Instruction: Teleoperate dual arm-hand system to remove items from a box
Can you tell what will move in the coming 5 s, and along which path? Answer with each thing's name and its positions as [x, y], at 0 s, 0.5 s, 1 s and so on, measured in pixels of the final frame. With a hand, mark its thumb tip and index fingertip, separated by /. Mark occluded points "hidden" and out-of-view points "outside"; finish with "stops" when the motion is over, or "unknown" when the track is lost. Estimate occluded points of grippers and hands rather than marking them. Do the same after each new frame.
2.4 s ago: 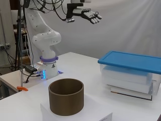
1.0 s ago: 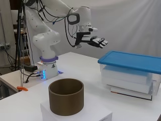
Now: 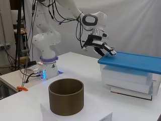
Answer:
five-fingered robot hand: [104, 55]/[112, 55] [101, 53]/[104, 54] [101, 55]/[107, 54] [101, 57]/[109, 54] [100, 59]/[110, 57] [100, 57]/[109, 57] [100, 53]/[107, 52] [100, 58]/[104, 58] [105, 49]/[115, 47] [104, 51]/[113, 52] [102, 55]/[109, 59]

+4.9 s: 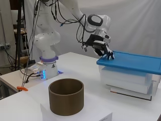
blue plastic lid: [133, 62] [133, 62] [133, 63] [133, 63] [133, 63] [134, 62] [135, 61] [136, 60] [137, 58] [145, 60] [151, 62]
clear plastic storage bin: [130, 76] [130, 76] [130, 76] [130, 76] [130, 76] [132, 75] [132, 75] stops
five-fingered robot hand: [101, 55]/[108, 59] [103, 55]/[112, 57] [101, 57]/[110, 56] [101, 58]/[110, 58] [100, 59]/[111, 60] [107, 53]/[116, 52] [109, 51]/[117, 52] [107, 51]/[115, 53] [107, 48]/[115, 48] [114, 41]/[122, 38] [115, 44]/[121, 46]

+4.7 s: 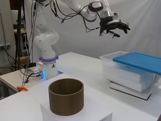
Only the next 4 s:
blue plastic lid: [151, 62] [151, 62] [153, 63] [156, 63] [159, 64] hidden hidden hidden hidden
red and white packet: hidden hidden hidden [121, 62] [122, 62] [122, 61] [115, 52] [97, 45] [91, 73]
five-fingered robot hand: [119, 37]/[127, 33] [112, 49]/[117, 55] [115, 47]/[121, 52] [114, 49]/[119, 54] [120, 60]/[124, 63] [121, 59]/[127, 63] [111, 50]/[117, 51] [90, 42]/[95, 43] [82, 70]/[87, 73]

